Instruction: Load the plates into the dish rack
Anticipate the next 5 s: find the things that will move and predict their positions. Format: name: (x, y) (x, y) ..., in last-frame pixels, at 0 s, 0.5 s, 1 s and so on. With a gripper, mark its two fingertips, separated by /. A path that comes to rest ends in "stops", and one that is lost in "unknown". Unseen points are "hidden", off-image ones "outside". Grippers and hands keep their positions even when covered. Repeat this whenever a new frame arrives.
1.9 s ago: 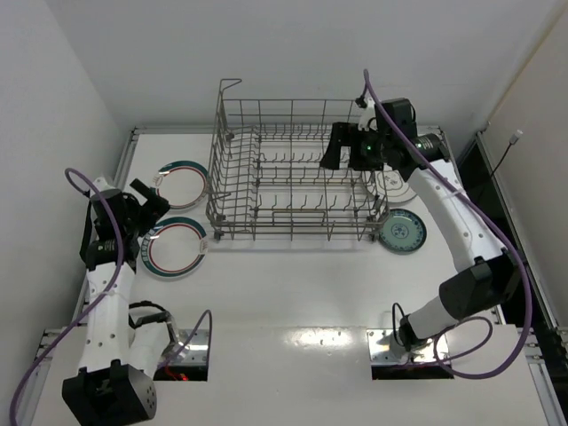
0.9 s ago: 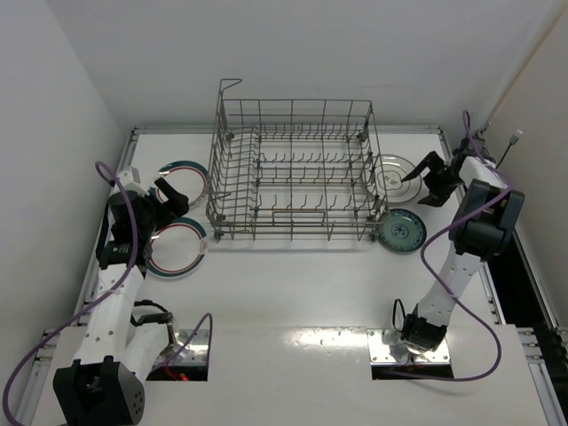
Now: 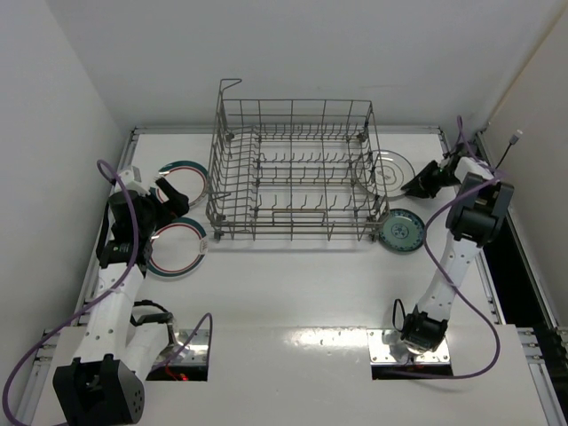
white plate with thin dark rings: (382, 175) (395, 175) (402, 153) (404, 145) (395, 138) (379, 163) (366, 167) (362, 166) (358, 168) (355, 169) (354, 170)
robot's right gripper: (403, 189)/(405, 192) (416, 184)/(416, 184) (439, 147)/(440, 147) (418, 153)/(418, 153) (419, 146)/(420, 146) (402, 166)/(402, 166) (388, 166)/(388, 166) (382, 162)/(382, 162) (377, 160)/(377, 160) (369, 166)/(371, 166) (373, 162)/(392, 163)

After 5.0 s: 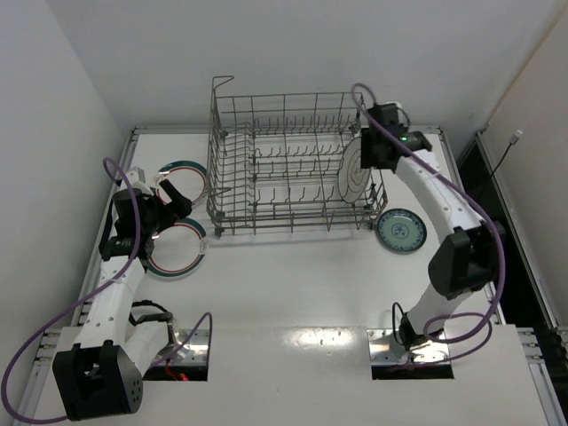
small blue patterned plate: (401, 231) (401, 231) (401, 231) (401, 231) (401, 216) (406, 200) (375, 154) (349, 146) (346, 166) (340, 168) (338, 151)
robot's right gripper: (373, 162)/(392, 162) (420, 206)/(431, 218) (422, 225)/(429, 238) (418, 233)/(424, 245) (418, 229)/(419, 229) (437, 205)/(437, 205) (420, 123)/(420, 123) (365, 143)/(365, 143) (359, 158)/(359, 158) (349, 169)/(349, 169) (347, 150)/(347, 150)

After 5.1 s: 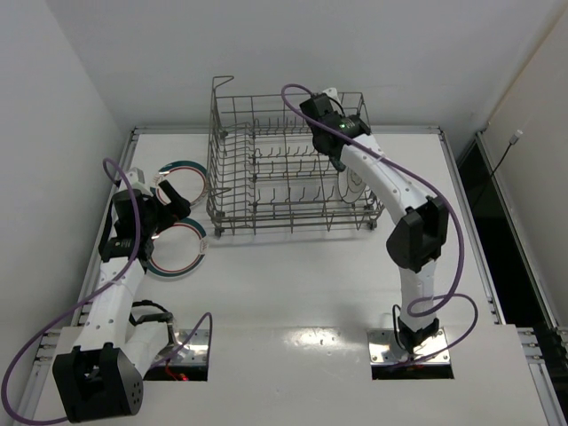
small blue patterned plate: (338, 148) (338, 154) (336, 171) (336, 178) stops
plate with green and red rim: (174, 247) (174, 247) (174, 247) (174, 247) (174, 247) (174, 247) (174, 246) (174, 241) (166, 227) (164, 199) (155, 150)
robot's left gripper: (163, 215)/(189, 202) (163, 215)/(189, 202) (163, 215)/(189, 202) (163, 215)/(189, 202) (159, 217)/(186, 203) (138, 243)/(155, 217) (157, 280)/(162, 252) (162, 267)/(163, 264) (148, 241)/(148, 241) (147, 212)/(147, 212) (137, 170)/(137, 170)
robot's right gripper: (345, 145)/(345, 145) (346, 151)/(346, 151) (345, 167)/(345, 167) (347, 172)/(347, 172) (349, 166)/(355, 165) (339, 194)/(345, 193) (334, 204)/(339, 203) (334, 205)/(339, 204) (332, 206)/(337, 205) (324, 197)/(328, 196) (307, 192)/(312, 193)

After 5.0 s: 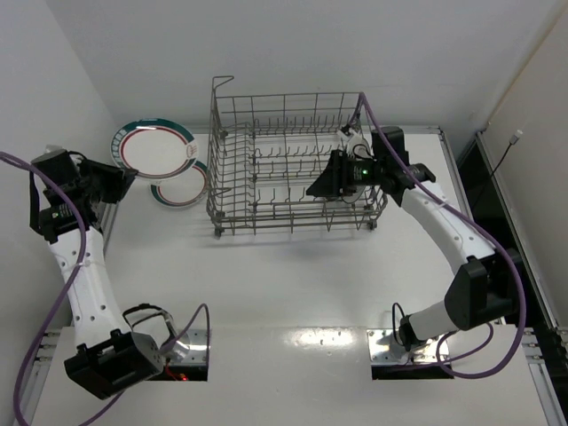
plate with green and red rim: (154, 148) (207, 126) (263, 141) (300, 147) (344, 128) (338, 158) (331, 162) (328, 168) stops
robot's left gripper: (137, 170)/(137, 170) (183, 152)/(183, 152) (236, 163)/(236, 163) (244, 171)/(250, 165) (163, 184)/(188, 163) (143, 217)/(166, 194) (149, 228)/(173, 207) (150, 226)/(174, 207) (157, 227)/(177, 206) (172, 223)/(180, 204) (173, 197)/(174, 195)
robot's right gripper: (307, 192)/(312, 193) (299, 174)/(302, 176) (297, 164)/(298, 168) (311, 165)/(311, 166) (354, 139)/(355, 140) (349, 165)/(351, 165) (338, 165)/(340, 165) (328, 179)/(337, 178) (331, 176)/(345, 175) (336, 185)/(351, 183) (343, 181)/(357, 180)

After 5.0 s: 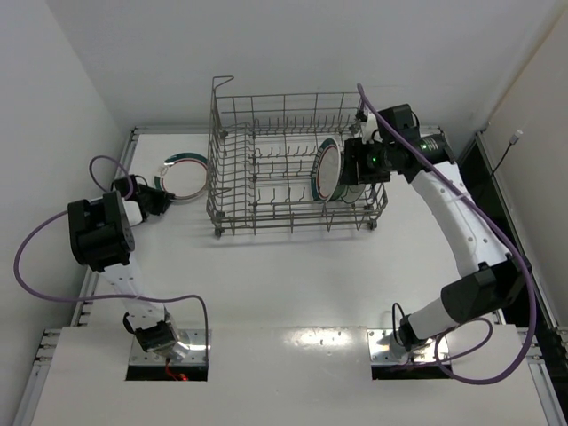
plate with green and red rim: (184, 177) (165, 150) (171, 80) (278, 129) (303, 140) (321, 150) (317, 161) (318, 160) (319, 157) (316, 164) (311, 170)
robot's left gripper: (173, 197)/(174, 195) (150, 164)/(150, 164) (145, 105)/(145, 105) (250, 144)/(250, 144) (268, 154)/(268, 153) (179, 165)/(198, 154) (163, 177)/(183, 165) stops
robot's right gripper: (343, 181)/(357, 180) (338, 179)/(353, 178) (318, 160)/(324, 162) (315, 152)/(318, 152) (318, 156)/(318, 157) (342, 148)/(343, 148) (327, 167)/(328, 167) (329, 165)/(330, 165) (331, 160)/(332, 160) (324, 170)/(325, 170) (313, 187)/(322, 186)

